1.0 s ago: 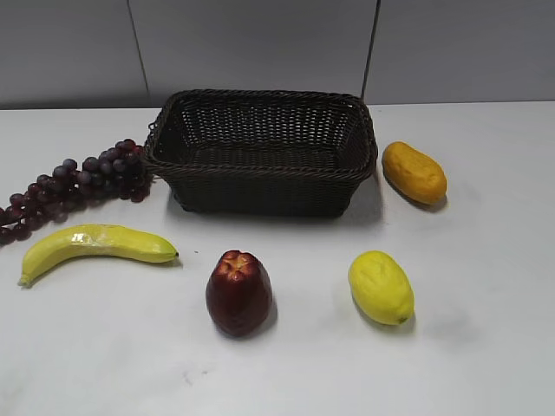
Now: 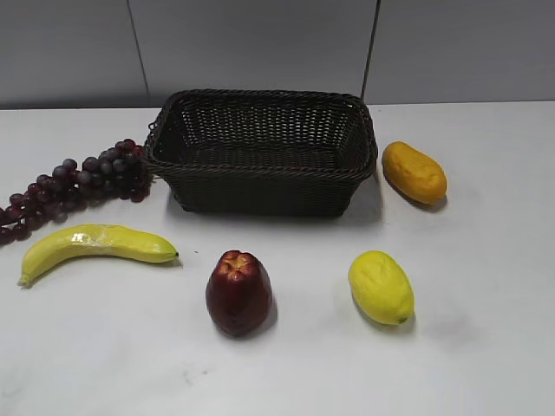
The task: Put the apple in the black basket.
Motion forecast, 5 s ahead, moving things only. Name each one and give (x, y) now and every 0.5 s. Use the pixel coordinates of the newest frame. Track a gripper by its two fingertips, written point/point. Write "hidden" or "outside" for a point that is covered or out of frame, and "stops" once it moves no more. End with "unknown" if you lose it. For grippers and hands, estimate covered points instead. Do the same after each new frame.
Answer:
dark red apple: (239, 293) (239, 293) (239, 293) (239, 293) (239, 293) (239, 291) (232, 287) (241, 251) (254, 189) (275, 89) (262, 135)
robot's right gripper: outside outside outside (387, 203)/(444, 195) (214, 253)/(270, 234) (213, 285)/(264, 265) (207, 279)/(255, 261) (219, 282)/(267, 262) (210, 156)/(263, 140) (253, 77)/(298, 70) (244, 126)/(280, 118)

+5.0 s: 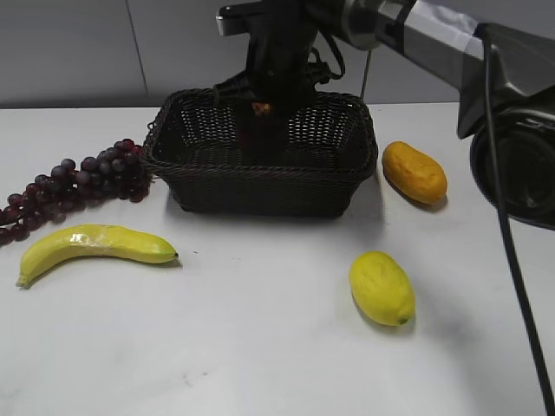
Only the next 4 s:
robot's right gripper: (244, 123)/(282, 115) (242, 141)/(278, 133) (226, 62)/(273, 58) outside (316, 4)/outside (519, 100)/outside outside outside outside

